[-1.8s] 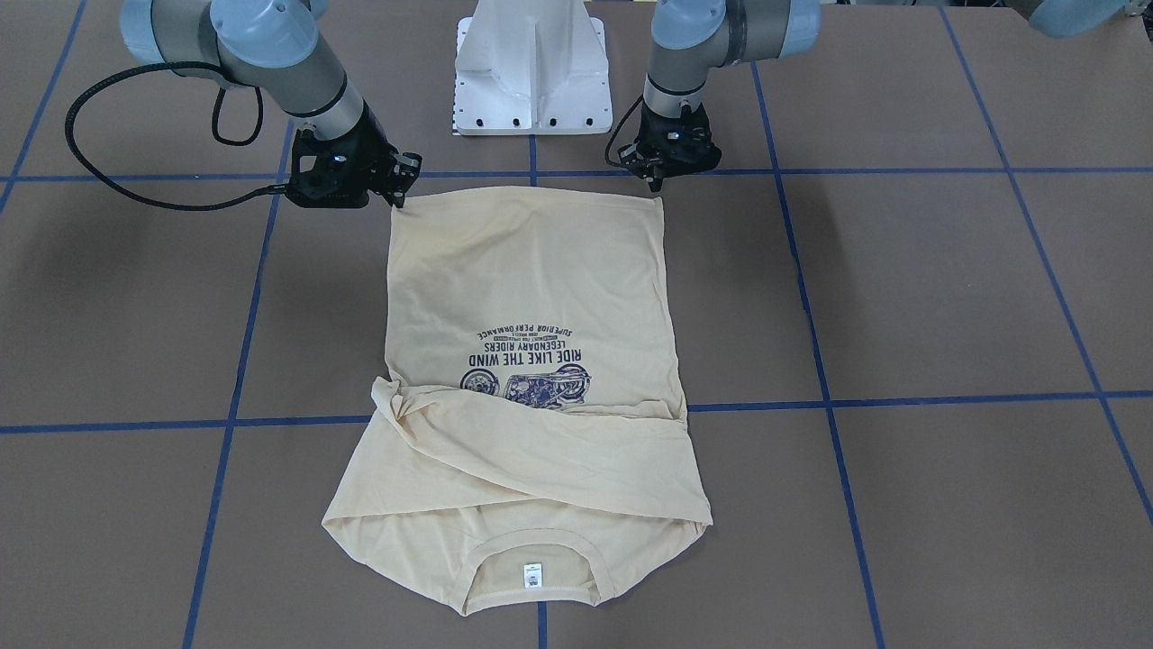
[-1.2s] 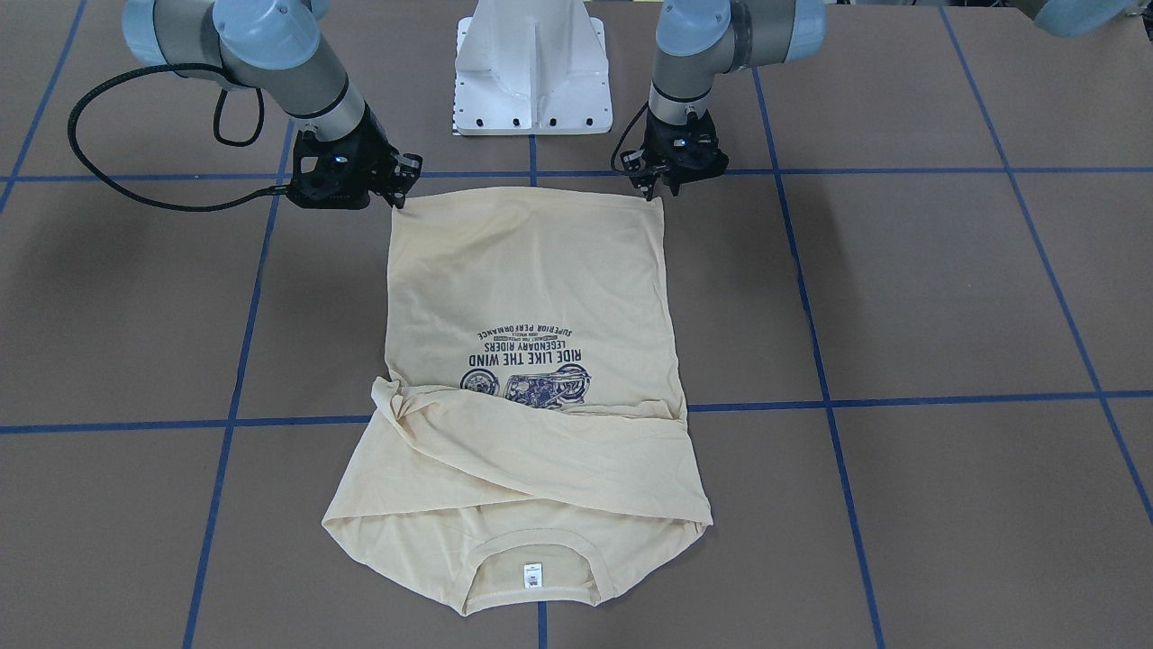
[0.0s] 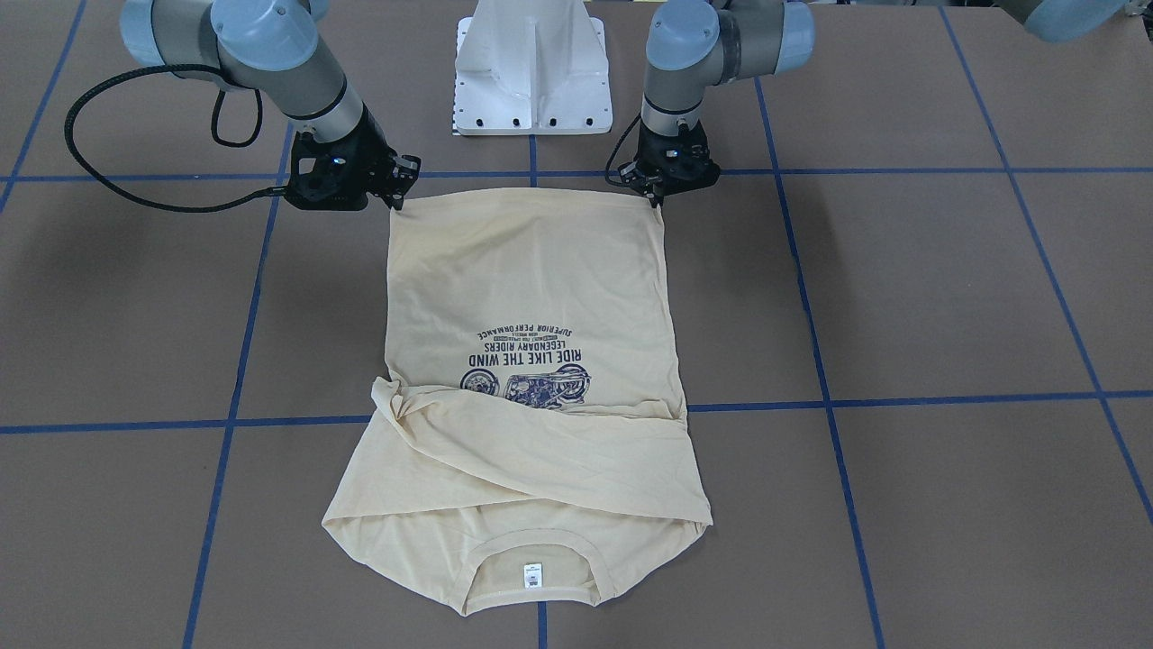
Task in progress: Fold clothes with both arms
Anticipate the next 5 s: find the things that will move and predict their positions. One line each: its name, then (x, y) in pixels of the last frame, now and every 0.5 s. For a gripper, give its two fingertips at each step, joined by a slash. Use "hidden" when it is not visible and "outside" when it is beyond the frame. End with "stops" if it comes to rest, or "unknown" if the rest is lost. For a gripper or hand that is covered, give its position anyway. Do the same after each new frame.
cream T-shirt: (528, 400) (528, 400) (529, 372) (529, 340) (532, 347) (534, 369) (537, 391) (537, 399) (537, 407) stops
robot's left gripper: (654, 204)/(654, 205) (652, 196)/(652, 196) (659, 163)/(658, 163) (643, 119)/(643, 119) (642, 111)/(642, 111) (683, 166)/(682, 166) (716, 260)/(716, 260) (747, 375)/(746, 375) (712, 424)/(712, 424) (679, 416)/(678, 416) (704, 435)/(704, 435)
robot's right gripper: (399, 205)/(397, 205) (397, 206)/(396, 206) (389, 196)/(388, 196) (392, 134)/(391, 134) (397, 138)/(397, 138) (375, 226)/(374, 225) (354, 313)/(353, 312) (371, 433)/(369, 433) (396, 459)/(394, 459) (414, 459)/(413, 459) (399, 474)/(398, 474)

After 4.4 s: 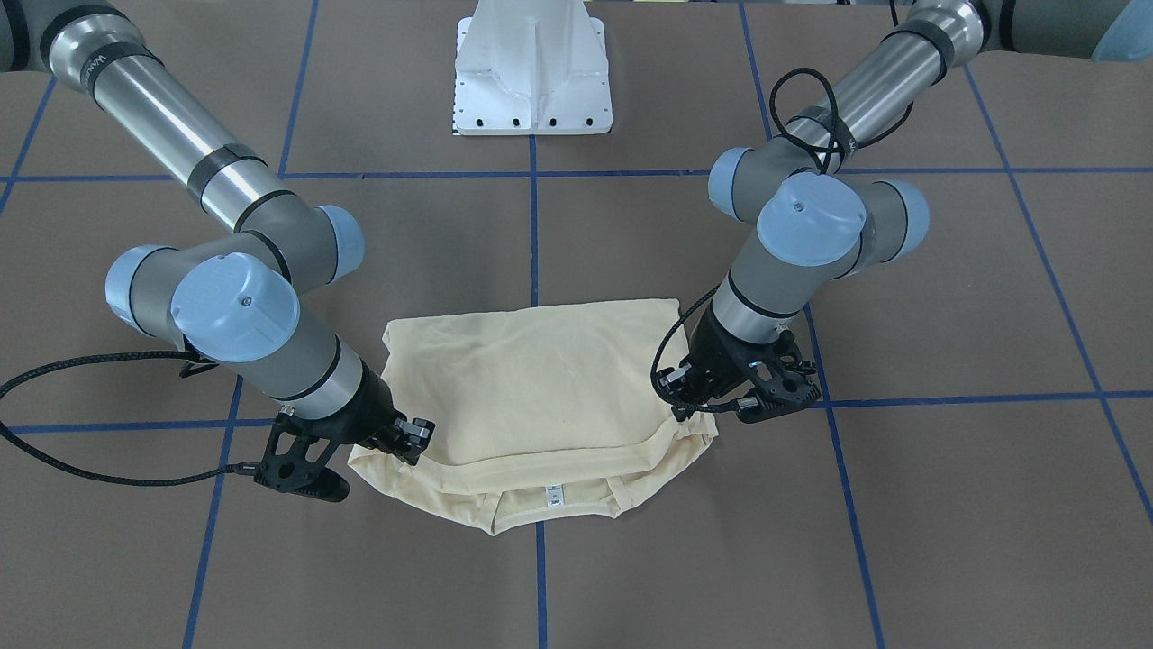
robot's left gripper: (679, 416)/(679, 416) (695, 429)/(695, 429) (732, 451)/(731, 452) (738, 456)/(738, 456) (727, 454)/(722, 456) (746, 444)/(702, 456) (754, 426)/(692, 440) (759, 410)/(697, 422) (759, 399)/(695, 411) stops
robot's right gripper: (415, 457)/(414, 457) (403, 471)/(402, 471) (388, 480)/(386, 480) (384, 482)/(383, 482) (395, 479)/(394, 479) (415, 480)/(375, 473) (417, 446)/(353, 437) (402, 375)/(346, 365) (409, 347)/(356, 338) (430, 336)/(377, 329) (431, 337)/(394, 332)

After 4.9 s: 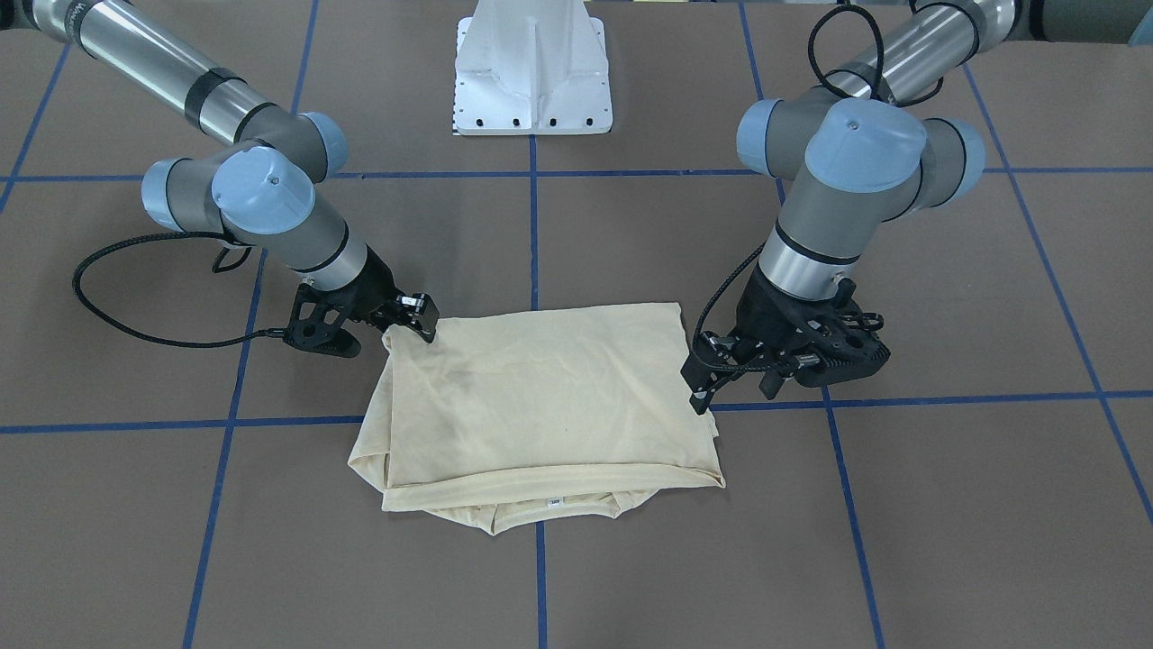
cream T-shirt: (539, 413) (539, 413) (530, 408) (508, 397) (485, 385) (465, 360) (450, 312) (434, 265) (424, 231) (420, 218) (420, 218)
robot's left gripper: (763, 396)/(698, 409) (763, 397)/(698, 408) (760, 396)/(695, 408) (758, 396)/(693, 407) (759, 395)/(694, 407) (759, 395)/(694, 406) (759, 395)/(694, 407) (769, 398)/(705, 411) (765, 396)/(701, 408) (762, 394)/(698, 406) (714, 344)/(649, 346)
robot's right gripper: (431, 337)/(393, 332) (425, 343)/(392, 338) (409, 346)/(397, 344) (395, 344)/(392, 344) (365, 318)/(362, 318) (340, 270)/(338, 270) (364, 199)/(362, 199) (390, 134)/(388, 134) (379, 105)/(377, 104) (376, 99)/(365, 96) (379, 139)/(334, 122)

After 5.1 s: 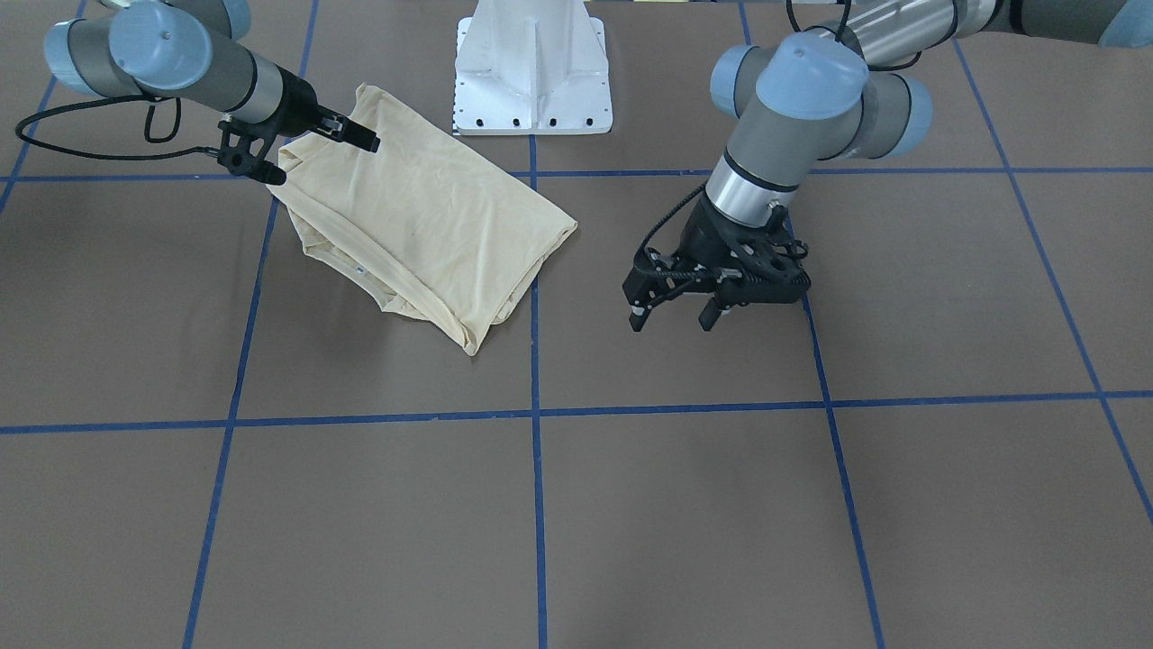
robot's left gripper: (703, 331)/(638, 332) (618, 241)/(561, 236) (603, 227)/(552, 225) (596, 243)/(546, 245) (589, 241)/(540, 242) (587, 238)/(538, 238) (582, 229)/(534, 230) (581, 224)/(533, 225) (581, 228)/(535, 230) stops
robot's right gripper: (377, 145)/(330, 127) (357, 198)/(314, 184) (357, 223)/(314, 211) (365, 230)/(321, 219) (367, 233)/(323, 222) stops

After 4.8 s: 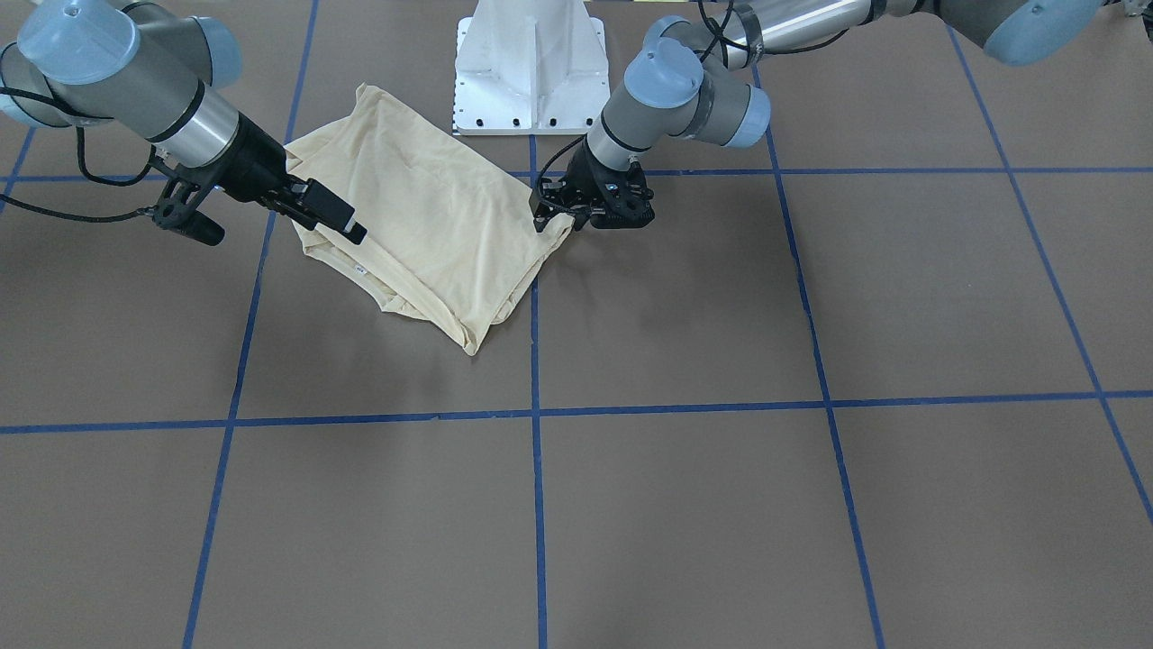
cream T-shirt: (420, 218) (420, 218) (420, 218) (425, 224) (442, 244) (460, 264) (477, 292) (493, 325) (503, 342) (509, 350) (513, 357)
robot's left gripper: (572, 228)/(536, 229) (571, 228)/(536, 229) (555, 227)/(543, 228) (548, 223)/(546, 223) (571, 259)/(570, 259) (578, 313)/(577, 313) (595, 381)/(594, 381) (589, 429)/(588, 430) (587, 455)/(585, 456) (615, 456)/(575, 461) (686, 415)/(624, 419)
robot's right gripper: (362, 239)/(318, 226) (360, 241)/(317, 229) (358, 244)/(315, 231) (356, 247)/(312, 233) (354, 249)/(311, 235) (353, 251)/(310, 237) (350, 252)/(307, 238) (346, 256)/(303, 241) (346, 257)/(303, 242) (340, 261)/(295, 249) (387, 266)/(329, 258)

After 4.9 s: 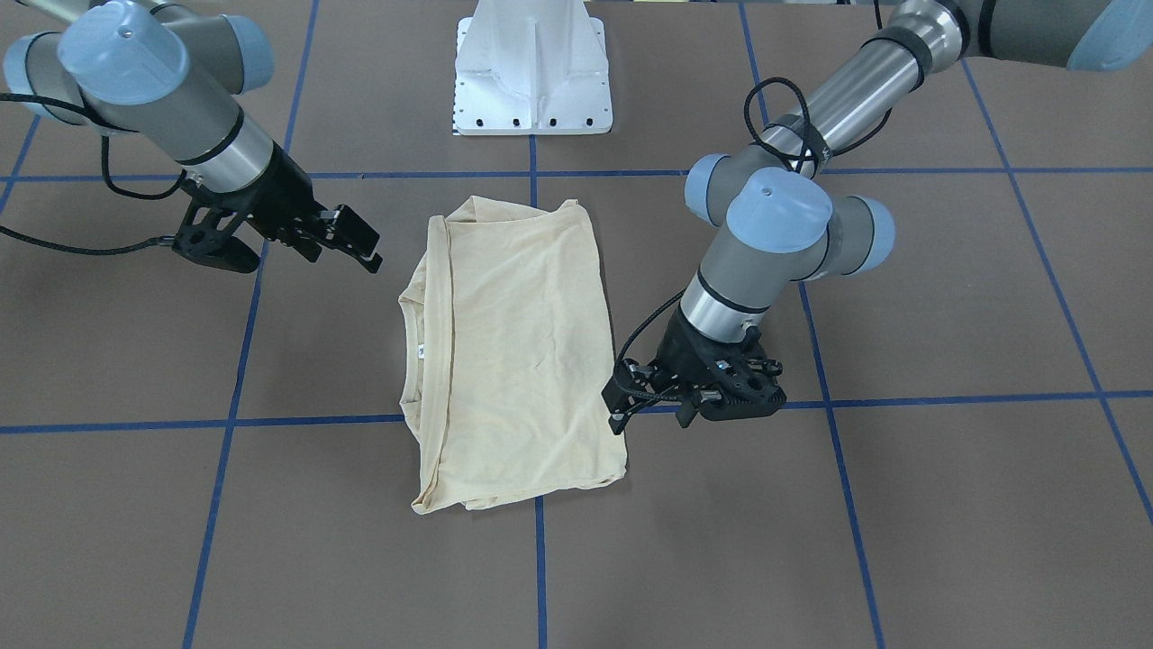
robot's left gripper: (676, 425)/(613, 430) (744, 362)/(679, 362) (759, 351)/(694, 351) (759, 351)/(695, 351) (757, 351)/(692, 350) (756, 351)/(691, 349) (752, 350)/(687, 349) (748, 349)/(683, 348) stops
robot's right gripper: (375, 267)/(320, 258) (445, 250)/(381, 250) (462, 233)/(400, 240) (455, 228)/(395, 234) (454, 234)/(396, 240) (451, 235)/(394, 242) (446, 238)/(389, 245) (438, 244)/(379, 250) (427, 249)/(368, 254) (432, 246)/(373, 252) (450, 239)/(395, 249)

